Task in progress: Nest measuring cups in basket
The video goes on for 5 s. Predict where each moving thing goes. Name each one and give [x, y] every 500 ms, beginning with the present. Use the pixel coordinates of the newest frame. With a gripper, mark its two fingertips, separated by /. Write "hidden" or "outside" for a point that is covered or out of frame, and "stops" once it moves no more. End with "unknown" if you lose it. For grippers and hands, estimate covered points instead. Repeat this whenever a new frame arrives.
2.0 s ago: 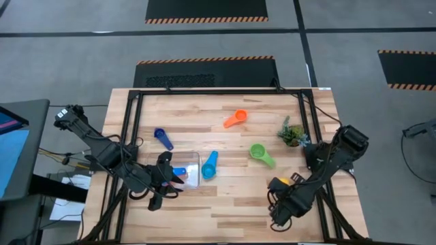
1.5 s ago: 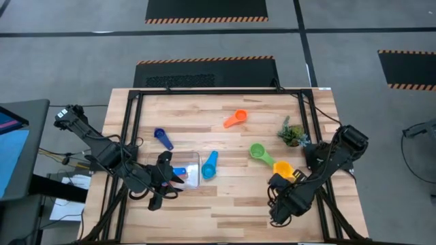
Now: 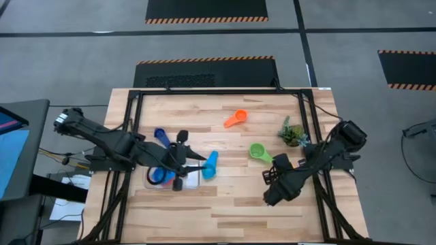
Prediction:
yellow measuring cup: hidden [282, 171] [248, 182] [235, 190] [230, 193] [230, 193] [230, 193] [230, 193] [230, 192] [228, 190] [223, 180]
robot's left gripper: [207, 160]/[206, 167] [201, 160]/[201, 167] [201, 160]/[201, 167] [200, 163]/[199, 170] [218, 189]/[217, 195] [234, 196]/[233, 203] [236, 200]/[234, 206] [231, 195]/[226, 205] [227, 192]/[223, 202] [220, 197]/[219, 198] [224, 190]/[224, 190]
robot's right gripper: [283, 163]/[283, 163] [280, 167]/[280, 167] [246, 177]/[246, 177] [250, 171]/[251, 171] [257, 173]/[258, 173] [260, 179]/[260, 179] [266, 188]/[266, 187] [268, 192]/[268, 191] stops

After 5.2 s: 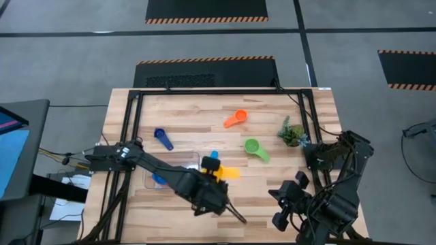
yellow measuring cup: [220, 174] [192, 170] [165, 167] [166, 169] [167, 171] stops
robot's left gripper: [212, 183]/[212, 183] [174, 175]/[174, 175] [160, 179]/[160, 179] [163, 180]/[163, 183] [163, 182]/[163, 186] [166, 187]/[166, 191] [169, 183]/[169, 187] [152, 173]/[152, 177] [143, 164]/[144, 168] [143, 158]/[144, 162] [143, 158]/[143, 162]
robot's right gripper: [268, 191]/[268, 191] [267, 191]/[267, 191] [263, 185]/[263, 185] [262, 183]/[262, 182] [262, 183]/[262, 183] [243, 162]/[244, 160] [237, 140]/[238, 138] [251, 155]/[255, 148] [247, 160]/[248, 149] [250, 155]/[252, 145] [249, 155]/[251, 147]

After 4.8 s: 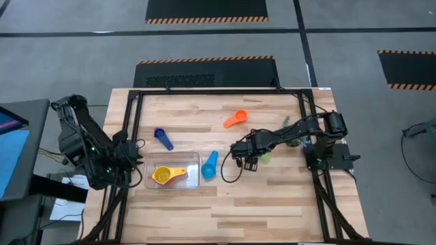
green measuring cup: [256, 149] [256, 149] [235, 144] [204, 154] [174, 165] [168, 170] [169, 172] [169, 171] [168, 175] stops
robot's left gripper: [143, 158]/[143, 162] [143, 158]/[143, 162] [144, 157]/[144, 161] [147, 152]/[148, 156] [146, 153]/[147, 157] [145, 154]/[146, 158] [146, 154]/[146, 158] [147, 155]/[148, 159] [151, 171]/[150, 177] [158, 167]/[155, 174] [158, 170]/[155, 174]
robot's right gripper: [249, 156]/[252, 146] [250, 151]/[250, 150] [227, 152]/[227, 151] [181, 154]/[182, 153] [166, 174]/[165, 173] [165, 179]/[165, 179] [167, 180]/[167, 179] [167, 177]/[167, 177] [168, 179]/[168, 179] [165, 188]/[165, 188] [165, 186]/[165, 185]

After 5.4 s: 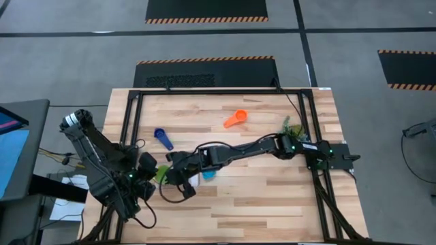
robot's right gripper: [165, 183]/[165, 183] [166, 186]/[166, 186] [165, 187]/[165, 187] [164, 184]/[163, 180] [163, 177]/[162, 171] [168, 177]/[167, 171] [196, 196]/[195, 188] [201, 190]/[204, 182] [198, 181]/[201, 174] [199, 186]/[202, 178] [201, 190]/[203, 182]

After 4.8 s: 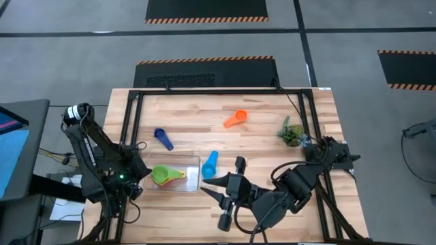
robot's left gripper: [152, 171]/[152, 171] [152, 170]/[151, 172] [149, 174]/[147, 177] [141, 186]/[140, 190] [148, 181]/[149, 184] [151, 176]/[152, 179] stops
robot's right gripper: [200, 188]/[203, 180] [201, 192]/[204, 184] [199, 183]/[202, 175] [194, 152]/[197, 146] [232, 117]/[235, 113] [235, 119]/[237, 116] [236, 129]/[238, 126] [217, 157]/[216, 153] [211, 167]/[210, 163] [212, 180]/[210, 176] [210, 179]/[209, 175]

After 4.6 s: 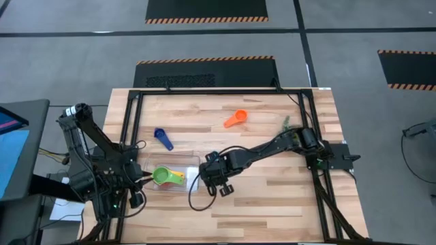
turquoise measuring cup: [210, 166] [210, 166] [210, 166] [210, 166] [210, 166] [210, 166] hidden hidden [200, 176] [181, 148] [173, 152]
robot's left gripper: [153, 175]/[154, 178] [152, 175]/[153, 178] [152, 175]/[153, 178] [152, 175]/[153, 178] [152, 175]/[153, 178] [152, 175]/[154, 178] [153, 175]/[154, 179] [153, 175]/[154, 179] [151, 175]/[152, 179] [142, 179]/[142, 182] [138, 181]/[138, 185]
robot's right gripper: [213, 181]/[212, 177] [210, 179]/[209, 175] [210, 179]/[208, 175] [210, 180]/[208, 176] [209, 181]/[208, 177] [209, 179]/[208, 175] [212, 180]/[211, 176] [215, 184]/[216, 184] [187, 185]/[187, 185] [171, 152]/[171, 152] [162, 154]/[163, 154]

